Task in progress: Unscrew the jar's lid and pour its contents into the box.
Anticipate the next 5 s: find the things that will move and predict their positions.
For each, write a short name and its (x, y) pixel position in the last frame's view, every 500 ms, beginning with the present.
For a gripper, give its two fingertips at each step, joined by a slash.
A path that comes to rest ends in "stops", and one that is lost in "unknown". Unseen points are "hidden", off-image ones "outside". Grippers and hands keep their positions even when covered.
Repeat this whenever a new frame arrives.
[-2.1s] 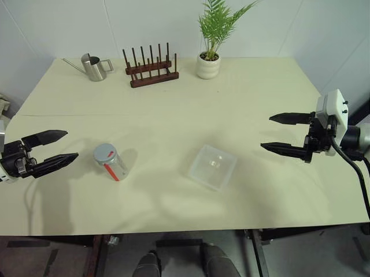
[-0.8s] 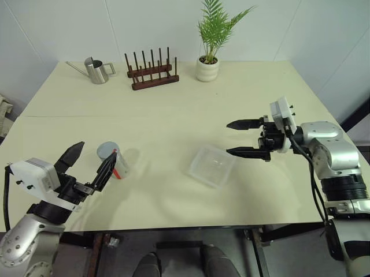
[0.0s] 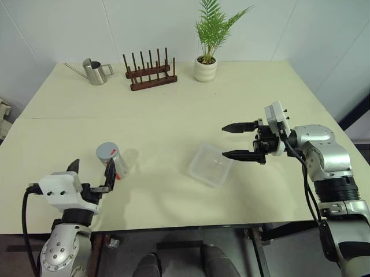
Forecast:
silver jar with red stripe: (114, 163) (113, 163) (114, 163) (118, 160) (128, 151) (153, 151) (171, 151) (173, 147) (174, 146) (174, 146) (173, 150)
gray lid with red mark: (108, 152) (107, 152) (107, 152) (112, 149) (123, 140) (151, 138) (170, 138) (172, 134) (173, 133) (173, 132) (172, 136)
left gripper: (79, 159)/(112, 158) (92, 161)/(123, 161) (100, 158)/(129, 157) (107, 151)/(132, 151) (120, 143)/(138, 145) (151, 140)/(165, 149) (172, 140)/(182, 152) (173, 137)/(184, 149) (175, 135)/(185, 147) (176, 135)/(185, 147) (176, 138)/(183, 154)
right gripper: (221, 129)/(222, 154) (221, 127)/(221, 152) (220, 127)/(219, 152) (219, 124)/(215, 148) (213, 115)/(205, 138) (196, 111)/(181, 132) (181, 112)/(159, 131) (174, 117)/(152, 138) (173, 118)/(152, 138) (173, 121)/(158, 136) (169, 125)/(157, 143)

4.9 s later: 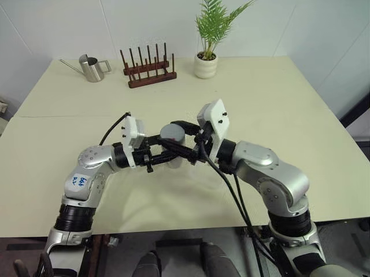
silver jar with red stripe: (173, 148) (171, 159) (176, 164) (177, 164) (177, 163) (176, 160) (175, 158) (168, 154) (169, 155) (172, 155) (173, 156)
gray lid with red mark: (172, 134) (169, 144) (175, 150) (175, 150) (176, 149) (175, 146) (174, 143) (167, 140) (168, 141) (172, 140) (172, 141)
left gripper: (176, 136)/(183, 151) (176, 146)/(181, 166) (183, 151)/(186, 170) (184, 151)/(186, 171) (184, 150)/(187, 169) (183, 147)/(186, 167) (182, 145)/(184, 164) (175, 141)/(179, 159) (175, 142)/(178, 161) (180, 143)/(182, 162) (180, 143)/(183, 163)
right gripper: (171, 123)/(158, 140) (161, 133)/(155, 155) (150, 134)/(143, 166) (151, 124)/(142, 160) (156, 126)/(146, 160) (164, 125)/(155, 158) (173, 123)/(164, 156) (191, 117)/(180, 146) (202, 106)/(187, 132) (167, 115)/(154, 143) (161, 120)/(148, 149)

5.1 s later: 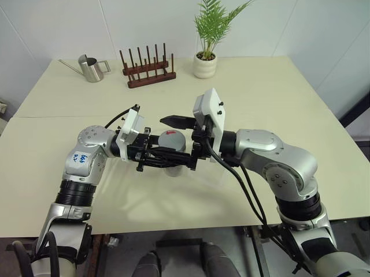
right gripper: (160, 121)/(147, 150) (163, 120)/(150, 149) (171, 122)/(160, 151) (180, 122)/(169, 151) (191, 124)/(179, 152) (205, 127)/(194, 154) (198, 125)/(187, 152) (189, 125)/(178, 153) (179, 125)/(168, 154) (178, 126)/(168, 152) (176, 128)/(167, 151)

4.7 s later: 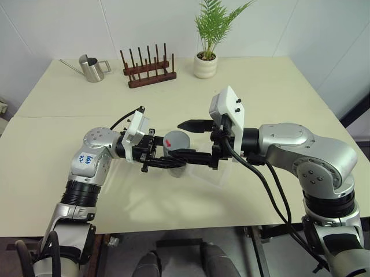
silver jar with red stripe: (176, 157) (176, 157) (176, 157) (174, 157) (161, 145) (166, 137) (181, 129) (205, 125) (230, 125) (239, 123) (213, 100)
gray lid with red mark: (176, 142) (176, 141) (176, 138) (200, 110) (253, 138) (264, 157) (266, 166) (270, 168) (273, 170) stops
left gripper: (184, 144)/(186, 163) (184, 144)/(186, 163) (184, 144)/(186, 163) (181, 145)/(184, 164) (168, 135)/(171, 151) (174, 126)/(176, 144) (190, 118)/(191, 137) (217, 119)/(212, 129) (242, 128)/(232, 127) (249, 130)/(238, 127) (219, 96)/(217, 104)
right gripper: (177, 126)/(168, 152) (175, 129)/(167, 151) (175, 126)/(168, 149) (201, 100)/(191, 119) (253, 133)/(242, 142) (270, 150)/(253, 159) (275, 159)/(257, 173) (275, 164)/(263, 187) (279, 166)/(266, 188) (279, 164)/(263, 184) (276, 160)/(263, 182)

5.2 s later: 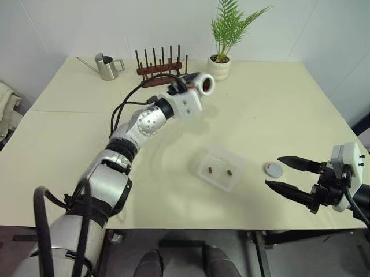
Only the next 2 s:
silver jar with red stripe: (197, 84) (176, 117) (176, 131) (175, 133) (173, 133)
left gripper: (200, 73)/(203, 88) (170, 109)/(186, 114) (173, 124)/(187, 132) (168, 125)/(184, 139) (163, 128)/(177, 144)
right gripper: (277, 159)/(265, 181) (267, 155)/(259, 178) stops

